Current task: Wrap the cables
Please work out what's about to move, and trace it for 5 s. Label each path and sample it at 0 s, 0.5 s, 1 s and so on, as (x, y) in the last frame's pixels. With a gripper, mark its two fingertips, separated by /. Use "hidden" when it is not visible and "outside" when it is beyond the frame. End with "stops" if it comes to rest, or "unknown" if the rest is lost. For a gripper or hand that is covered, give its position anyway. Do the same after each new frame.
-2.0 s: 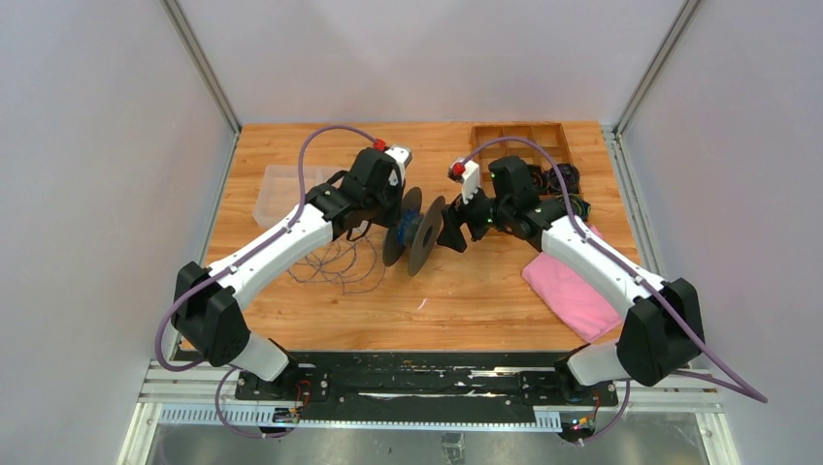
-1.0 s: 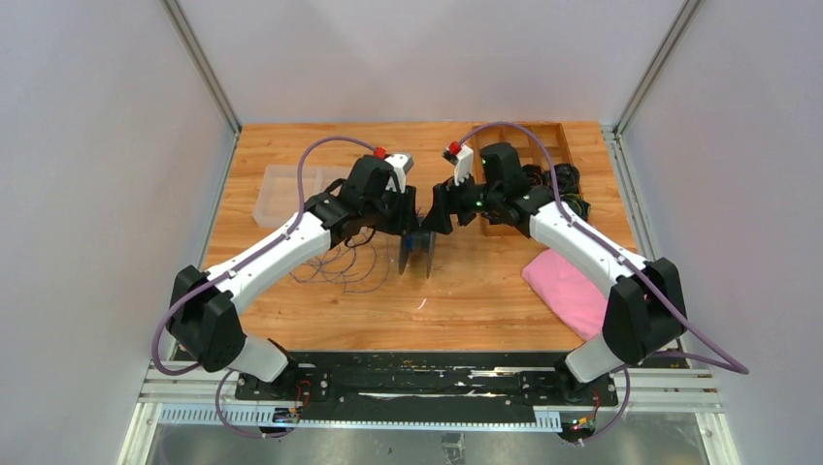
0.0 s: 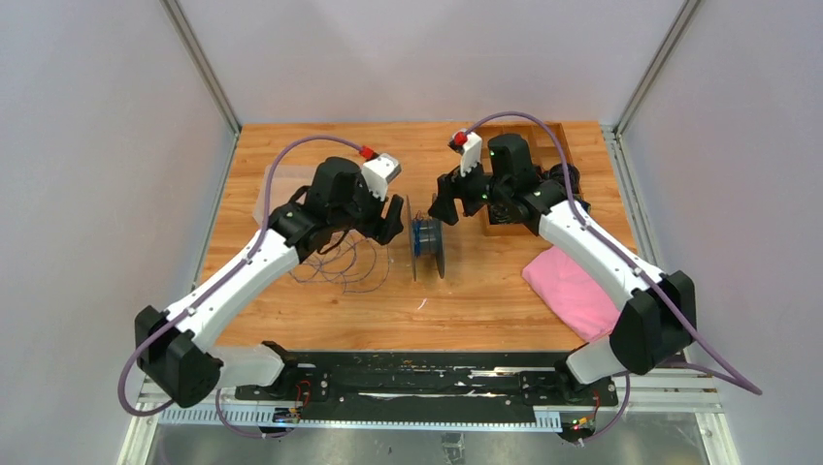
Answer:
robot's left gripper: (381, 211)/(403, 227) (349, 248)/(364, 273) (335, 260)/(352, 283) (334, 271)/(343, 283) (340, 274)/(340, 274) (342, 225)/(342, 225) (362, 192)/(362, 192) (380, 199)/(380, 199) (381, 200)/(381, 200) (374, 200)/(385, 217) (372, 197)/(390, 223)
robot's right gripper: (429, 211)/(449, 195) (449, 214)/(470, 194) (453, 215)/(475, 195) (452, 216)/(474, 196) (450, 217)/(472, 198) (435, 200)/(453, 177) (419, 199)/(434, 182) (389, 210)/(397, 197) (381, 209)/(384, 203) (386, 208)/(386, 208) (401, 200)/(401, 199)

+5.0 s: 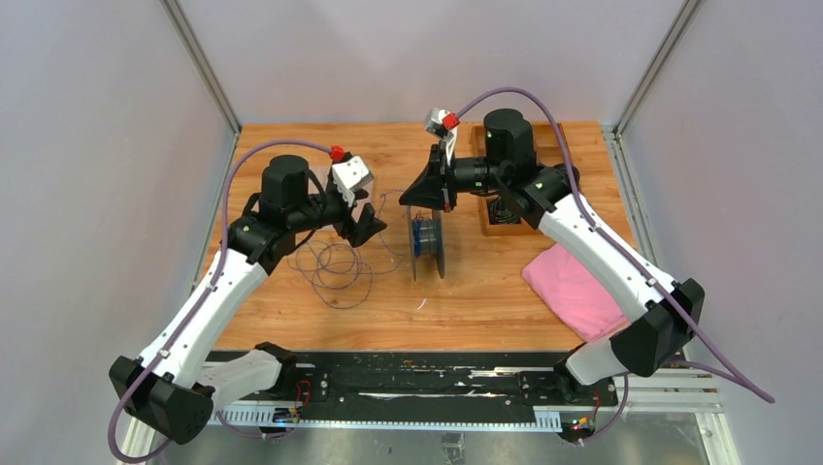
robot's left gripper: (368, 195)/(387, 223) (393, 205)/(397, 211) (379, 195)/(379, 195) (384, 191)/(384, 191) (402, 190)/(402, 191) (411, 195)/(411, 195) (408, 193)/(408, 193) (409, 189)/(409, 189) (411, 185)/(411, 185) (415, 196)/(415, 196) (415, 197)/(415, 197)
robot's right gripper: (399, 201)/(399, 200) (405, 199)/(406, 199) (424, 206)/(425, 205) (428, 211)/(433, 204) (437, 220)/(449, 206) (435, 220)/(453, 202) (437, 233)/(447, 220) (440, 228)/(446, 221) (441, 224)/(445, 218) (438, 227)/(444, 219) (433, 225)/(444, 211)

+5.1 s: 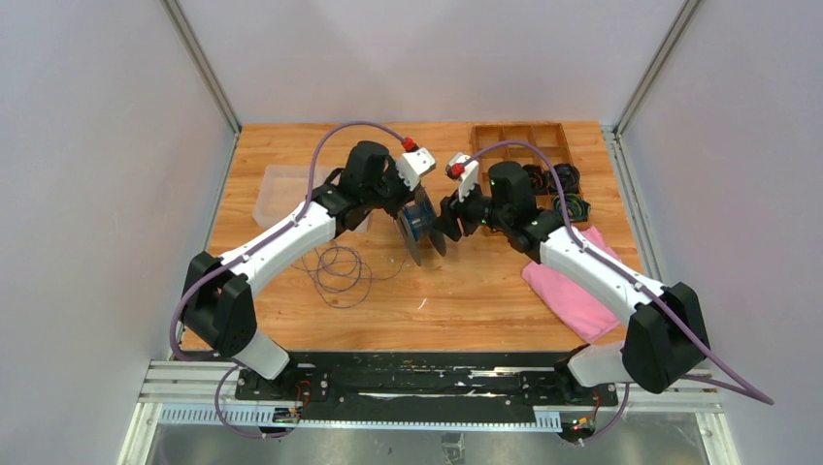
black cable spool: (420, 224) (420, 222) (419, 220) (419, 220) (419, 221) (420, 222) (425, 228) (430, 234) stops
robot's left gripper: (415, 197)/(415, 197) (416, 194)/(416, 194) (414, 184)/(414, 184) (408, 173)/(408, 173) (398, 179)/(398, 179) (405, 187)/(405, 187) (410, 189)/(410, 189) (413, 195)/(413, 195) stops
robot's right gripper: (432, 224)/(443, 210) (424, 219)/(436, 205) (429, 219)/(437, 210) (438, 215)/(441, 212) (442, 216)/(443, 215) (440, 217)/(442, 215) (428, 222)/(439, 210) (425, 211)/(435, 201) (430, 207)/(435, 202) stops

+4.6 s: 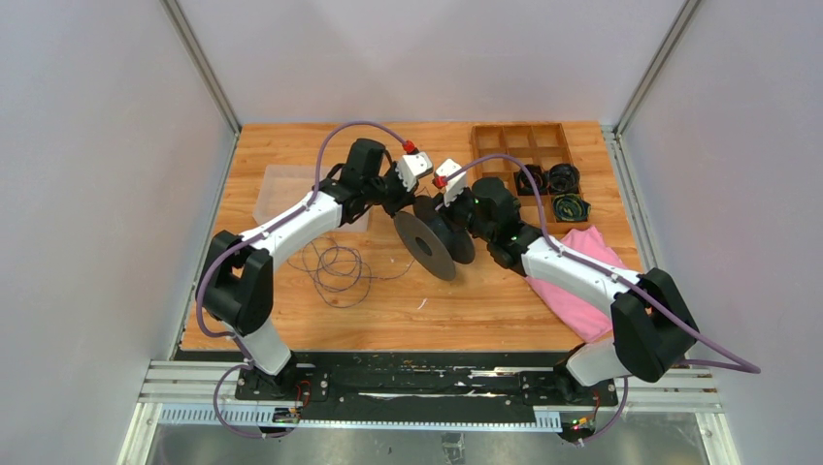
black cable spool: (433, 238) (435, 238) (436, 238) (438, 237) (444, 234) (450, 230) (460, 219) (469, 199) (477, 192) (481, 186) (486, 184)
thin blue cable: (343, 270) (343, 270) (343, 270) (344, 269) (344, 268) (345, 266) (347, 264) (350, 262) (357, 261) stops
robot's left gripper: (416, 201)/(416, 201) (411, 204)/(411, 204) (413, 204)/(413, 204) (413, 197)/(415, 199) (414, 183)/(419, 191) (413, 175)/(426, 193) (385, 158)/(408, 180) (390, 197)/(408, 221) (397, 228)/(406, 245) (403, 246)/(404, 249) (398, 242)/(398, 242)
robot's right gripper: (433, 206)/(435, 203) (436, 212)/(441, 207) (437, 212)/(439, 210) (439, 210)/(441, 208) (447, 208)/(447, 208) (450, 206)/(450, 205) (465, 193)/(466, 193) (474, 175)/(475, 174) (489, 162)/(490, 162) (491, 157)/(492, 156) (497, 155)/(498, 155)

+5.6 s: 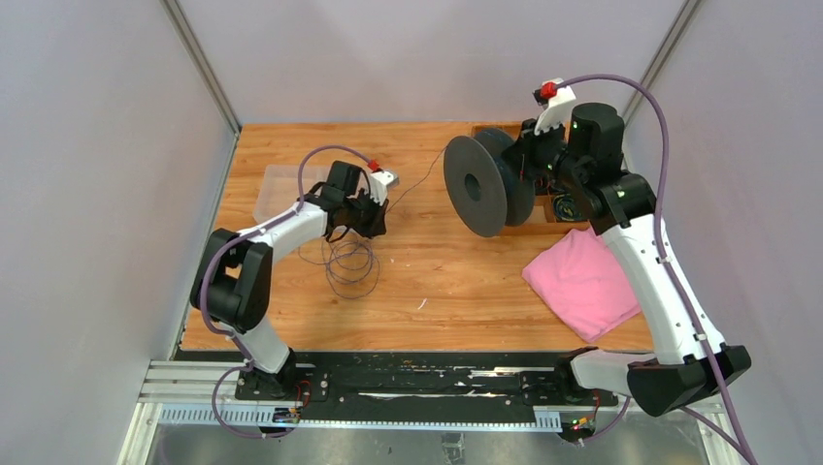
black cable spool: (489, 182) (490, 166) (497, 158) (502, 160) (507, 175) (505, 186) (502, 198) (498, 210) (490, 216) (484, 214) (484, 205)
thin blue cable: (355, 254) (356, 258) (369, 266) (403, 273) (420, 274) (426, 268) (426, 260) (426, 251) (421, 243) (415, 238) (411, 243)
robot's left gripper: (385, 231)/(385, 231) (387, 235)/(387, 235) (410, 247)/(410, 247) (443, 252)/(443, 252) (456, 248)/(456, 248) (467, 242)/(467, 242) (472, 223)/(472, 223) (457, 205)/(457, 205) (443, 191)/(443, 191) (425, 192)/(425, 192) (416, 194)/(417, 195)
robot's right gripper: (503, 152)/(504, 152) (507, 138)/(508, 138) (516, 132)/(517, 132) (523, 134)/(524, 134) (524, 152)/(526, 152) (522, 159)/(523, 158) (513, 172)/(514, 172) (507, 183)/(508, 183) (498, 190)/(499, 189) (492, 187)/(493, 187) (489, 179)/(490, 179)

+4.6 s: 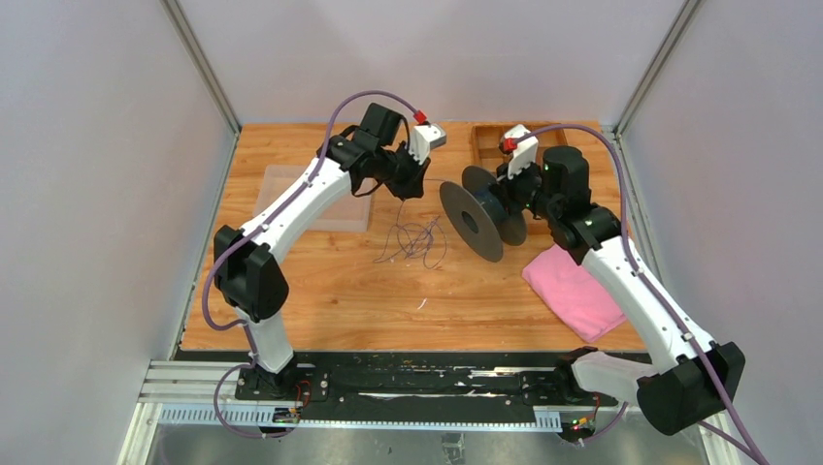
black cable spool: (484, 213) (484, 204) (484, 191) (484, 181) (485, 173) (480, 178) (469, 188) stops
thin blue cable: (414, 238) (410, 244) (411, 247) (420, 247) (434, 244) (434, 247) (429, 259) (431, 271) (434, 280) (433, 274) (433, 273)
robot's left gripper: (422, 193)/(423, 194) (415, 195)/(415, 196) (418, 200)/(420, 202) (421, 208)/(424, 210) (427, 215)/(430, 218) (420, 208)/(428, 214) (424, 206)/(437, 209) (432, 224)/(442, 225) (422, 240)/(431, 244) (403, 205)/(414, 222) (415, 198)/(415, 225)
robot's right gripper: (491, 186)/(492, 185) (491, 177)/(492, 176) (495, 162)/(496, 162) (499, 149)/(500, 148) (502, 142)/(503, 142) (494, 148)/(495, 147) (482, 156)/(482, 155) stops

